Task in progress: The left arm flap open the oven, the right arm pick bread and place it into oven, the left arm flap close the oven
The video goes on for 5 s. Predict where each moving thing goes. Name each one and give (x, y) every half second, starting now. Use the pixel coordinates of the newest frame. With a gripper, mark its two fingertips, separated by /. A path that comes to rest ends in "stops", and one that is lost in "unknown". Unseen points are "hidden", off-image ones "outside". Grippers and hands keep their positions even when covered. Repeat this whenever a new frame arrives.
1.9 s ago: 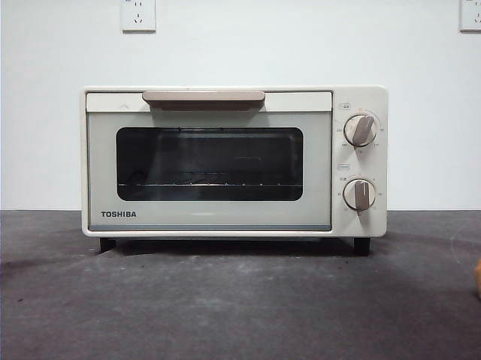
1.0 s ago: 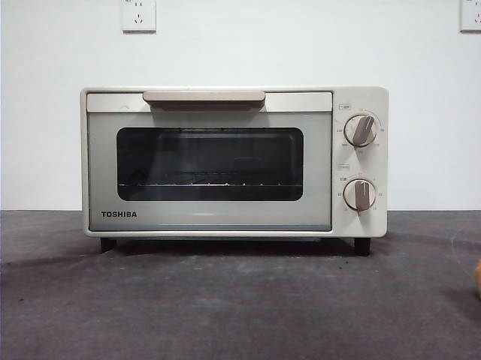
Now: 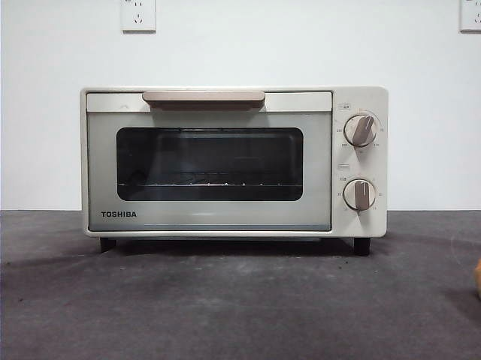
golden bread: (479, 279) (479, 279) (479, 279) (479, 279) (479, 279) hidden (478, 42) hidden hidden hidden hidden
left gripper: outside outside outside outside outside outside (132, 31)/(141, 24) (157, 56)/(165, 49) (190, 89)/(197, 83) (190, 95)/(198, 90) (184, 109)/(191, 104)
right gripper: outside outside (478, 156)/(479, 152) (465, 247)/(479, 237) (479, 274)/(479, 267) outside outside outside outside outside outside

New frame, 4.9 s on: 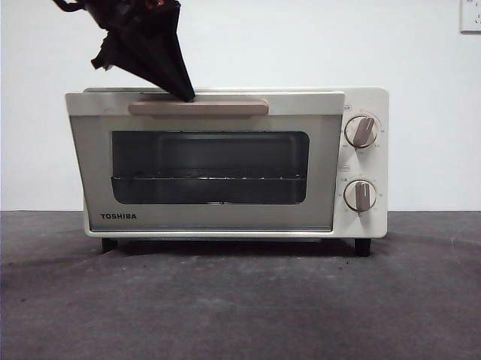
golden bread: hidden hidden hidden hidden (425, 18) (280, 117) (266, 148) (273, 164) (274, 172) stops
oven door with glass window: (207, 161) (203, 173) (199, 196) (199, 250) stops
left gripper: (187, 101)/(194, 97) (173, 141)/(181, 133) (158, 205)/(167, 196) (144, 243)/(151, 235) (114, 106)/(124, 100) outside outside outside outside (16, 173)/(22, 167) outside
right gripper: outside outside outside outside outside (243, 125)/(269, 137) (263, 134)/(285, 145) (258, 138)/(293, 158) (257, 98)/(304, 129) outside outside

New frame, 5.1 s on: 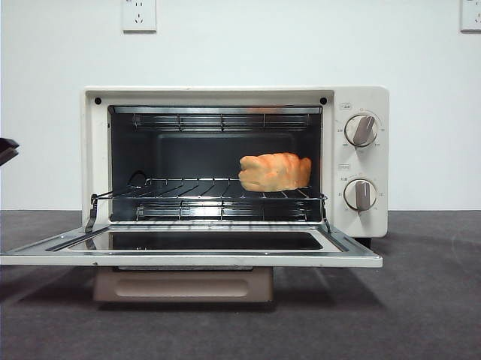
golden bread: (274, 172) (274, 172) (274, 160) (272, 166) stops
oven door with glass window: (199, 249) (200, 245) (202, 178) (209, 161) stops
left gripper: outside (8, 290)/(17, 282) (59, 190)/(65, 187) (104, 82)/(106, 78) outside outside outside outside outside outside outside

